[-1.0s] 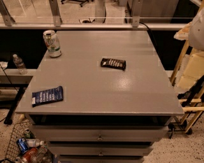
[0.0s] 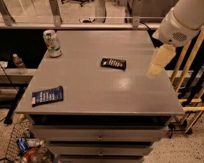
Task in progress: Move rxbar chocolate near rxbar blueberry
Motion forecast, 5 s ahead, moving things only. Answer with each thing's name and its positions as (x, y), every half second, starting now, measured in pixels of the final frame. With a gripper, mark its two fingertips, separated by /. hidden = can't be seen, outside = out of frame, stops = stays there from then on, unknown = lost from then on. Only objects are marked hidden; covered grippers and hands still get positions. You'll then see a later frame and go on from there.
black chocolate rxbar: (113, 64) (113, 64) (113, 64) (113, 64) (113, 64) (113, 64) (113, 65) (112, 65) (112, 63) (107, 60) (90, 65)
robot gripper: (150, 77)/(153, 36) (133, 74)/(141, 40) (123, 73)/(132, 43) (116, 73)/(125, 46) (114, 74)/(122, 48) (113, 74)/(119, 52) (112, 70)/(115, 59) (113, 69)/(115, 60) (112, 66)/(113, 58) (108, 64)/(109, 55) (91, 68)/(91, 59)

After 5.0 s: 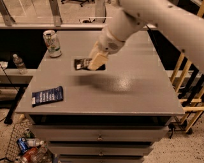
black chocolate rxbar: (90, 65) (65, 77) (46, 86) (41, 87) (41, 86) (41, 86) stops
robot gripper: (91, 68)/(91, 59) (68, 80)/(65, 70) (50, 89)/(46, 79) (45, 89)/(41, 79) (45, 88)/(41, 78) (44, 88)/(41, 78) (44, 89)/(40, 79) (46, 94)/(39, 73) (51, 96)/(40, 66) (67, 99)/(58, 65) (90, 107)/(84, 67)

